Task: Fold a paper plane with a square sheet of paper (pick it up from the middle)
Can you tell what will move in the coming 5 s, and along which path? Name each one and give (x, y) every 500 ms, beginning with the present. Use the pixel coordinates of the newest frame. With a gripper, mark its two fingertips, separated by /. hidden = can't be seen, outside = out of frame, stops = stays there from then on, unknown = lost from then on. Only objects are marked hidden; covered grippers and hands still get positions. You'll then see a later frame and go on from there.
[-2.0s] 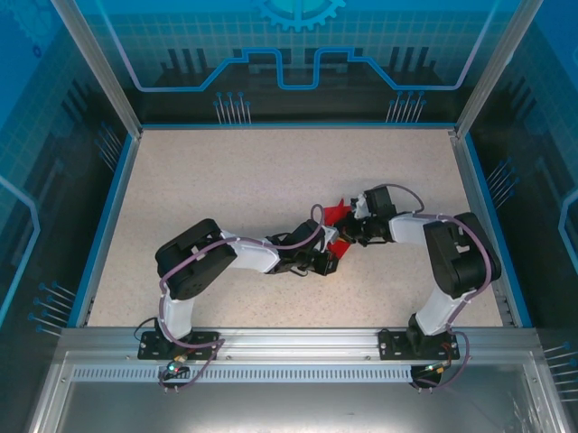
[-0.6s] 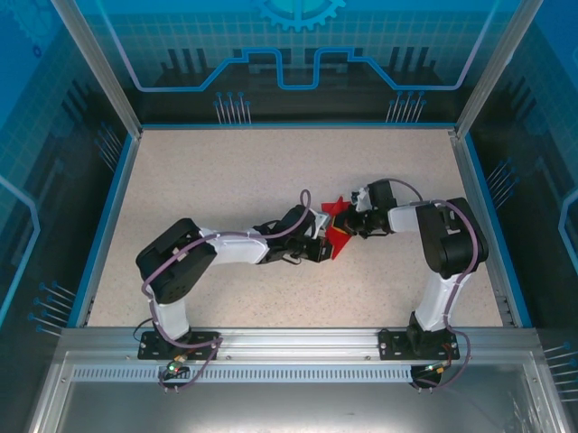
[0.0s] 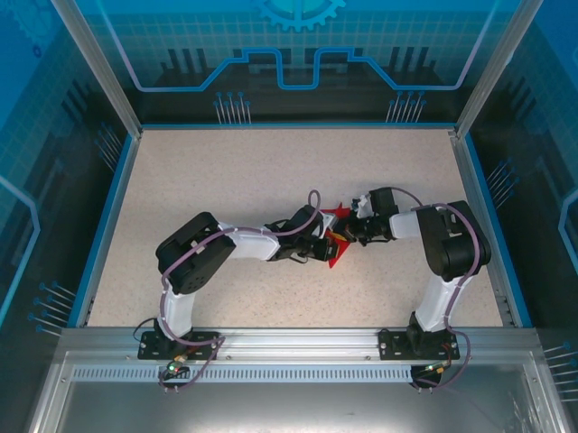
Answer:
red folded paper: (338, 234) (338, 234) (337, 234) (334, 232) (331, 233) (329, 235) (328, 237) (326, 238) (325, 239) (323, 238) (328, 232)
robot's left gripper: (336, 252)/(336, 252) (331, 254)/(331, 254) (329, 255)/(329, 255) (325, 253)/(325, 253) (319, 255)/(319, 255) (316, 258)/(316, 258) (316, 256)/(319, 257) (311, 248)/(318, 250) (292, 253)/(302, 256) (282, 253)/(293, 254) (283, 255)/(294, 256)
robot's right gripper: (331, 232)/(331, 232) (330, 231)/(331, 232) (329, 223)/(330, 223) (329, 221)/(330, 222) (339, 208)/(339, 209) (340, 206)/(341, 207) (348, 202)/(353, 206) (334, 227)/(341, 232) (317, 240)/(325, 244) (312, 248)/(316, 250) (315, 246)/(316, 246)

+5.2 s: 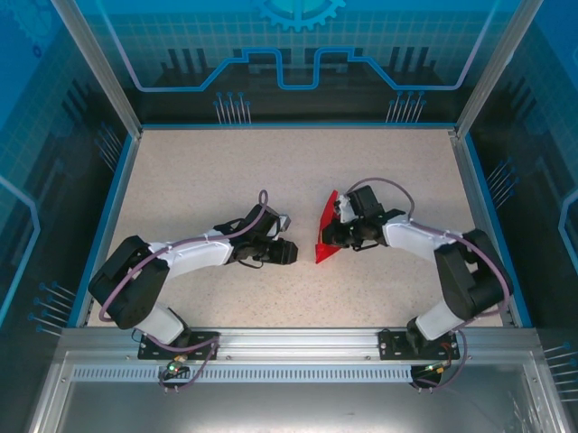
red folded paper: (331, 228) (334, 219) (338, 210) (338, 205) (338, 201) (339, 200) (334, 201) (328, 212) (322, 226) (320, 233) (323, 240)
robot's left gripper: (283, 255)/(294, 256) (292, 249)/(304, 248) (307, 242)/(318, 235) (318, 232)/(325, 225) (323, 229)/(328, 226) (323, 230)/(325, 229) (320, 227)/(320, 227) (288, 215)/(288, 215) (300, 248)/(300, 248) (303, 261)/(303, 261) (308, 266)/(308, 271)
robot's right gripper: (322, 240)/(323, 240) (336, 238)/(338, 238) (329, 225)/(329, 225) (327, 215)/(327, 215) (328, 213)/(328, 213) (329, 214)/(329, 214) (333, 214)/(338, 219) (344, 216)/(354, 222) (361, 210)/(371, 217) (342, 217)/(350, 224) (331, 218)/(338, 223)

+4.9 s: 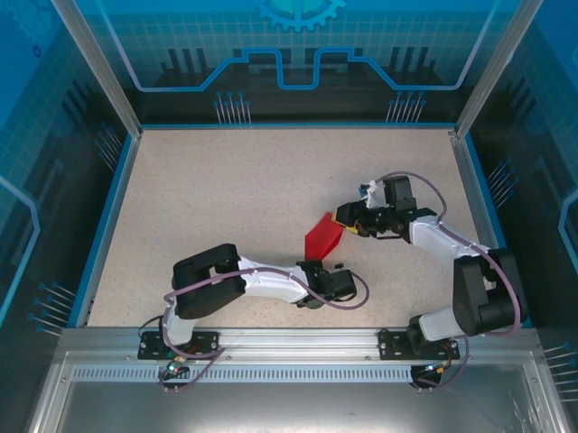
red folded paper: (322, 238) (326, 245) (327, 238) (325, 247) stops
robot's left gripper: (308, 266)/(308, 268) (316, 259)/(318, 278) (310, 240)/(323, 258) (306, 252)/(312, 256) (318, 264)/(319, 265) (320, 270)/(321, 271) (320, 273)/(320, 274) (319, 271)/(322, 272) (304, 249)/(313, 250) (307, 250)/(316, 249) (314, 249)/(316, 249)
robot's right gripper: (333, 218)/(341, 224) (326, 226)/(332, 230) (330, 236)/(335, 238) (334, 246)/(337, 247) (336, 250)/(337, 251) (334, 243)/(335, 244) (328, 254)/(328, 254) (327, 259)/(327, 259) stops

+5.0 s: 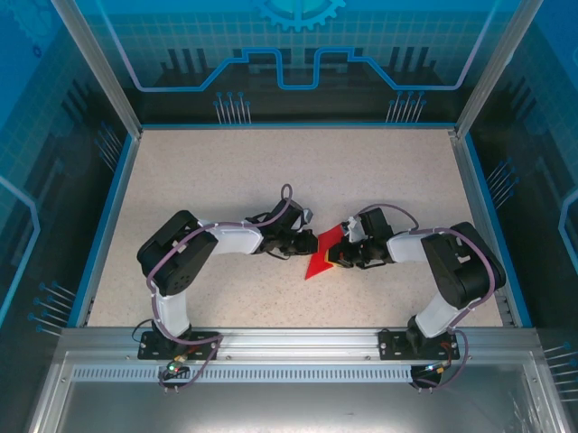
robot's left gripper: (314, 249)/(316, 249) (314, 251)/(314, 251) (314, 252)/(314, 252) (316, 253)/(316, 253) (320, 257)/(320, 257) (322, 256)/(323, 256) (322, 255)/(323, 255) (322, 256)/(325, 256) (314, 257)/(323, 257) (308, 263)/(317, 263) (315, 265)/(316, 265)

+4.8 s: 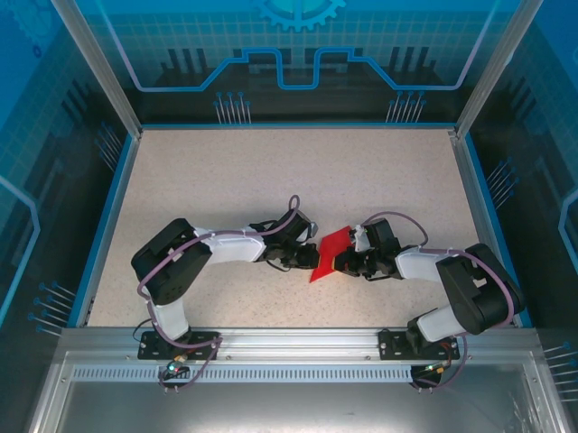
red folded paper: (331, 253) (334, 253) (337, 253) (338, 254) stops
robot's left gripper: (314, 264)/(316, 264) (320, 265)/(320, 265) (322, 268)/(323, 268) (325, 272)/(325, 272) (327, 272)/(327, 272) (328, 272)/(328, 272) (328, 272)/(328, 272) (323, 273)/(328, 274) (318, 279)/(323, 281) (318, 279)/(320, 280) (314, 281)/(319, 284)

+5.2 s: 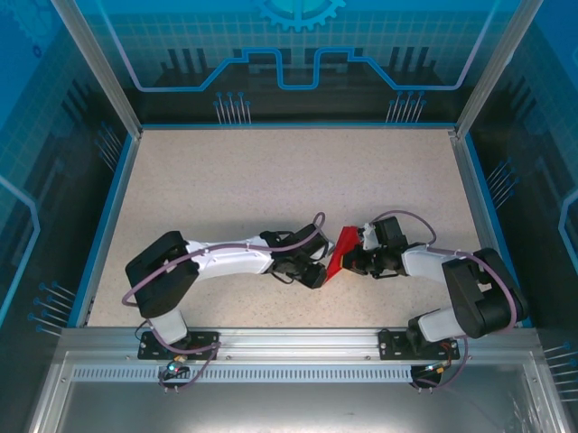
robot's left gripper: (315, 277)/(320, 280) (326, 278)/(326, 278) (324, 283)/(324, 283) (324, 284)/(324, 284) (325, 283)/(325, 283) (325, 283)/(325, 283) (327, 274)/(327, 274) stops
robot's right gripper: (342, 265)/(342, 265) (342, 264)/(342, 264) (342, 264)/(342, 264) (342, 263)/(342, 263) (341, 260)/(341, 260) (342, 262)/(342, 262) (342, 261)/(342, 261) (342, 261)/(342, 261) (343, 258)/(346, 259) (347, 244)/(349, 244) (338, 243)/(339, 244)

